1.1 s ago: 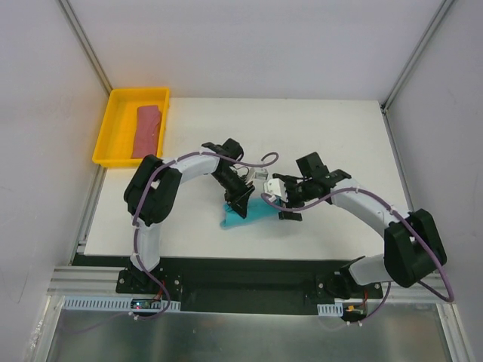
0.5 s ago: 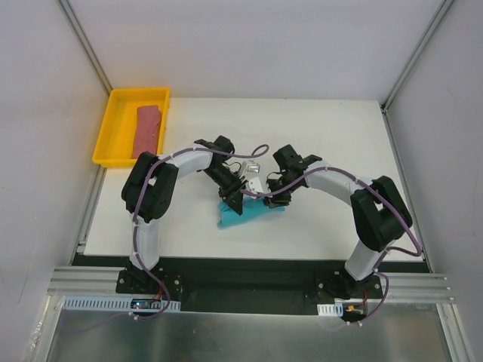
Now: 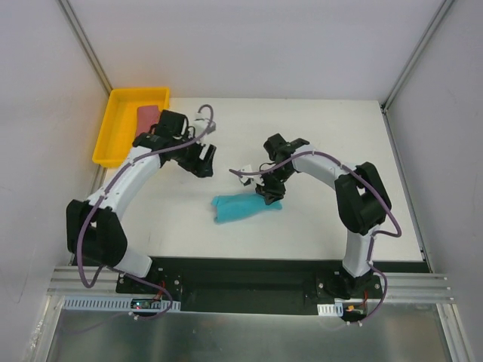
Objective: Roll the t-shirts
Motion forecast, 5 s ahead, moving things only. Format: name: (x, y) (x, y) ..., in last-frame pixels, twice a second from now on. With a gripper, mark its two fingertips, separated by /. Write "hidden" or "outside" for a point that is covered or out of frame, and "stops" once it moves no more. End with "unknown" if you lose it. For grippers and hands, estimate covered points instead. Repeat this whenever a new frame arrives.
teal rolled t-shirt: (245, 207) (248, 207) (250, 207) (251, 207) (251, 208) (255, 207) (249, 187) (208, 141) (153, 109) (126, 120) (126, 129)
robot's left gripper: (198, 164)/(213, 174) (202, 150)/(218, 163) (221, 197)/(222, 228) (244, 199)/(244, 227) (254, 201)/(253, 221) (255, 206)/(255, 209) (250, 196)/(250, 200) (218, 134)/(220, 138) (135, 103)/(138, 106) (113, 117)/(116, 119) (117, 130)/(120, 132)
robot's right gripper: (267, 204)/(265, 198) (269, 207)/(268, 202) (272, 211)/(271, 206) (272, 211)/(271, 206) (272, 211)/(271, 206) (275, 216)/(273, 199) (315, 147)/(332, 133) (319, 157)/(341, 152) (311, 157)/(330, 156) (306, 159)/(326, 156) (306, 171)/(324, 164)

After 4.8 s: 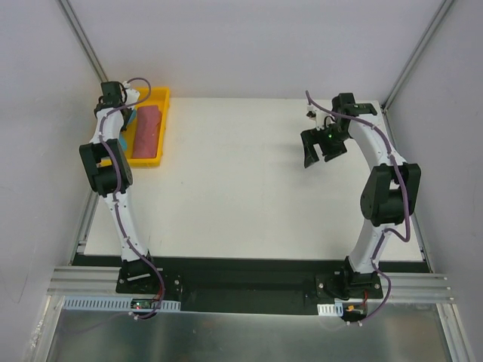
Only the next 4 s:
teal rolled t-shirt: (125, 127) (128, 133) (132, 136) (134, 143) (135, 147) (142, 156) stops
yellow plastic bin: (133, 127) (133, 127) (134, 129) (137, 136) (139, 139) (147, 146) stops
pink rolled t-shirt: (147, 132) (147, 132) (150, 135) (153, 142) (155, 146) (164, 150) stops
robot's left gripper: (114, 126)/(118, 128) (123, 132)/(126, 133) (132, 136)/(136, 137) (134, 144)/(138, 146) (135, 151)/(139, 152) (139, 138)/(157, 146) (133, 151)/(133, 151) (133, 142)/(134, 142) (131, 138)/(139, 141)
robot's right gripper: (306, 166)/(325, 160) (307, 175)/(325, 168) (308, 177)/(326, 170) (307, 176)/(325, 168) (305, 175)/(323, 168) (303, 176)/(320, 169) (302, 176)/(319, 169) (302, 176)/(318, 169) (301, 168)/(318, 161)

